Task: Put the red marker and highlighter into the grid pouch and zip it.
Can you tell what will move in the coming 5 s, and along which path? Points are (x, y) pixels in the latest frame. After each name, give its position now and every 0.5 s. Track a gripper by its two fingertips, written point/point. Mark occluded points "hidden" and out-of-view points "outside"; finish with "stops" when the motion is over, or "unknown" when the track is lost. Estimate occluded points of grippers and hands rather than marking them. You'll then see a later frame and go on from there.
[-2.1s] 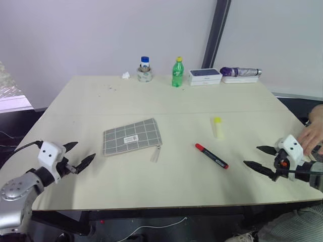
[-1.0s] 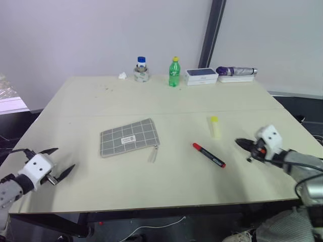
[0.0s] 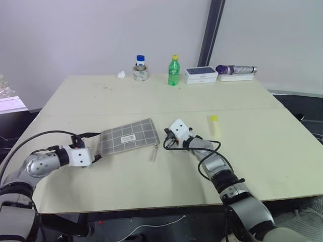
gray grid zipper pouch: (129, 137) (130, 136) (132, 134) (136, 133) (138, 133) (140, 132) (141, 133) (148, 133) (153, 133) stops
left gripper: (100, 134)/(102, 156) (106, 138)/(107, 154) (110, 144)/(110, 150) (112, 141)/(111, 145) (115, 140)/(114, 145) (117, 139)/(116, 144) (118, 140)/(118, 145) (126, 140)/(126, 145) (132, 140)/(132, 145) (131, 139)/(131, 144) (130, 138)/(130, 143)
right gripper: (166, 129)/(164, 130) (169, 127)/(163, 133) (174, 126)/(162, 137) (164, 136)/(150, 144) (163, 137)/(151, 145) (165, 138)/(155, 147) (165, 140)/(161, 146) (144, 144)/(142, 149) (129, 148)/(127, 152) (167, 134)/(162, 137) (205, 120)/(197, 122)

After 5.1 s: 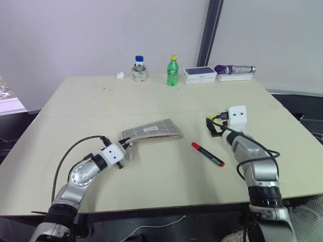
gray grid zipper pouch: (152, 132) (152, 132) (152, 131) (154, 131) (155, 130) (157, 130) (160, 135) (156, 133) (150, 127) (145, 128) (142, 134)
yellow highlighter: (214, 126) (215, 125) (206, 121) (191, 132) (177, 143) (177, 142) (168, 142) (164, 138) (164, 131) (159, 130) (154, 135)
left gripper: (130, 138)/(130, 143) (131, 138)/(130, 144) (131, 139)/(131, 144) (133, 138)/(133, 144) (135, 137)/(135, 143) (136, 137)/(136, 143) (141, 139)/(140, 145) (136, 133)/(135, 139) (127, 126)/(126, 131) (121, 129)/(119, 134) (117, 136)/(115, 142)
right gripper: (215, 116)/(206, 118) (212, 121)/(210, 130) (207, 124)/(206, 129) (197, 134)/(194, 140) (186, 143)/(182, 151) (186, 142)/(182, 150) (174, 139)/(174, 148) (168, 136)/(168, 152) (170, 132)/(167, 155) (186, 132)/(177, 151) (213, 150)/(198, 162)

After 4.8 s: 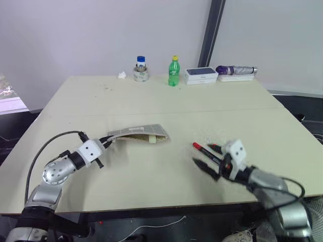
gray grid zipper pouch: (139, 134) (144, 135) (147, 135) (151, 134) (157, 135) (159, 137) (160, 139) (163, 139) (167, 139) stops
yellow highlighter: (152, 135) (157, 136) (160, 136) (164, 136) (168, 137) (172, 139) hidden (169, 141) (172, 140) hidden hidden
red and black marker: (208, 154) (208, 154) (201, 152) (186, 151) (181, 142) (171, 137) (160, 143) (160, 137) hidden hidden hidden
left gripper: (114, 136)/(112, 141) (120, 137)/(119, 142) (124, 138)/(122, 143) (127, 136)/(126, 142) (135, 138)/(133, 144) (142, 140)/(140, 146) (143, 138)/(141, 144) (141, 139)/(139, 145) (146, 143)/(145, 148) (151, 146)/(150, 151) (147, 145)/(146, 150)
right gripper: (207, 145)/(192, 158) (220, 156)/(205, 166) (211, 157)/(204, 162) (196, 155)/(192, 160) (189, 145)/(186, 149) (176, 139)/(176, 143) (164, 140)/(161, 146) (164, 132)/(161, 150) (178, 150)/(171, 167) (184, 159)/(175, 172) (188, 158)/(182, 166)

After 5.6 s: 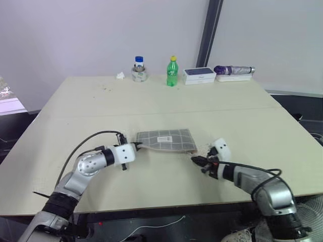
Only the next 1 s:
left gripper: (143, 143)/(141, 148) (130, 143)/(138, 159) (95, 154)/(108, 165)
right gripper: (194, 156)/(191, 158) (205, 154)/(196, 163) (228, 155)/(217, 170)

